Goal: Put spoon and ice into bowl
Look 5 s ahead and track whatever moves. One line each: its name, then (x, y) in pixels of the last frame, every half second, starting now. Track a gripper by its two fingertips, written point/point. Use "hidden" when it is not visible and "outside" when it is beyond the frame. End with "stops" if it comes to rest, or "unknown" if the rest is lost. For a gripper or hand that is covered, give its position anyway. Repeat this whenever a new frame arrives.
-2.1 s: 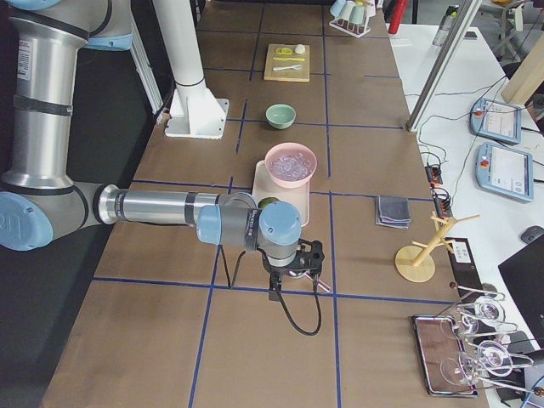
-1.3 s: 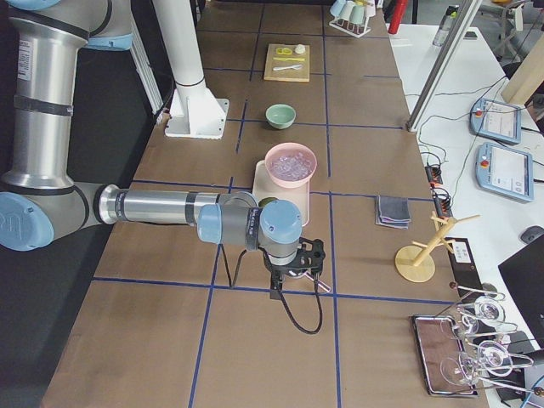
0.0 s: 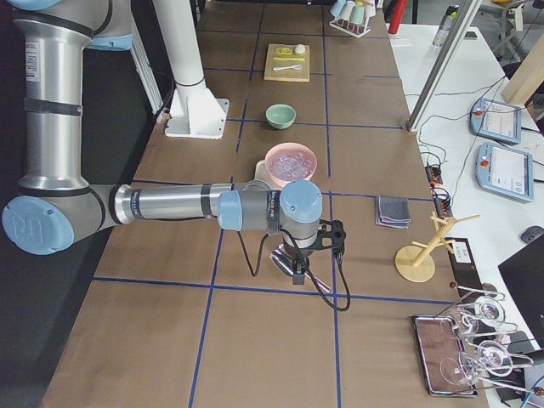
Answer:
left gripper (near arm): (298, 284)/(298, 279) (302, 280)/(302, 275) (306, 265)/(306, 260) (310, 248)/(310, 243) (314, 231)/(314, 226) (315, 221)/(315, 216) (316, 214)/(316, 209) (316, 210)/(316, 205) (317, 206)/(317, 200) (317, 202)/(317, 197) (316, 196)/(316, 191)
right gripper (far arm): outside (306, 30)/(306, 26) (302, 41)/(302, 38) (297, 54)/(297, 51) (293, 68)/(293, 64) (291, 71)/(291, 67) (291, 70)/(291, 67) (290, 70)/(290, 67) (290, 69)/(290, 66) (287, 67)/(287, 65) (284, 66)/(284, 63)

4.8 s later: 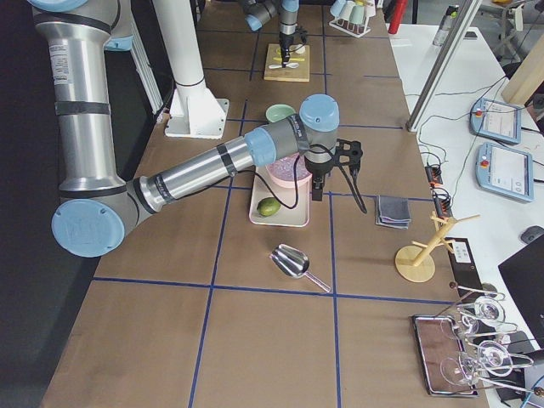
white spoon: (284, 65) (284, 64) (287, 67) hidden hidden hidden (274, 117) hidden hidden hidden hidden
left gripper (near arm): (316, 201)/(316, 196) (315, 190)/(315, 185) (317, 171)/(317, 167) (313, 161)/(313, 157) (308, 151)/(308, 147) (305, 151)/(305, 147) (302, 151)/(302, 147) (298, 158)/(298, 154) (294, 164)/(294, 160) (290, 169)/(289, 165) (286, 173)/(284, 169)
right gripper (far arm): (285, 66)/(285, 64) (284, 65)/(284, 62) (287, 68)/(287, 66) (284, 85)/(284, 82) (281, 100)/(281, 97) (284, 92)/(284, 89) (287, 82)/(287, 79) (295, 59)/(295, 56) (300, 45)/(300, 41) (301, 42)/(301, 38) (301, 39)/(301, 36)

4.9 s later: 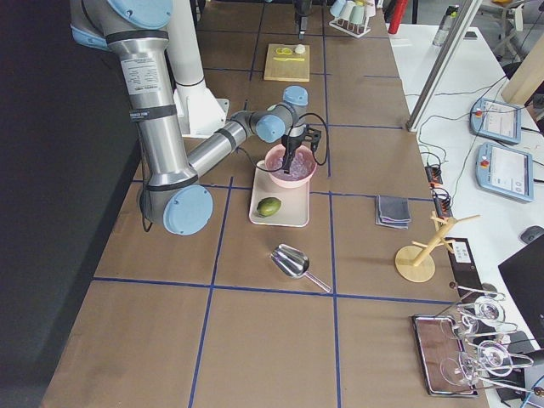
clear ice cube: (284, 172) (284, 171) (284, 166) (283, 155) (282, 136) (281, 117) (281, 113) (281, 117) stops
left gripper (near arm): (286, 173)/(285, 169) (284, 173)/(282, 170) (284, 168)/(283, 165) (284, 156)/(283, 154) (283, 137)/(282, 135) (281, 118)/(281, 116) (281, 111)/(281, 108) (282, 111)/(281, 107) (290, 117)/(290, 114) (302, 127)/(302, 123) (308, 197)/(308, 192)
right gripper (far arm): (301, 39)/(301, 36) (301, 38)/(301, 35) (300, 38)/(300, 35) (300, 35)/(300, 31) (300, 28)/(300, 24) (300, 20)/(300, 17) (300, 18)/(300, 14) (299, 17)/(299, 14) outside outside outside

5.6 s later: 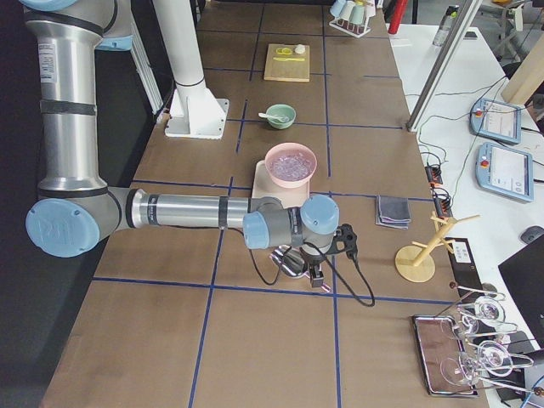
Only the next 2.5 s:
left gripper (near arm): (317, 286)/(316, 281) (314, 290)/(314, 285) (311, 293)/(311, 288) stops

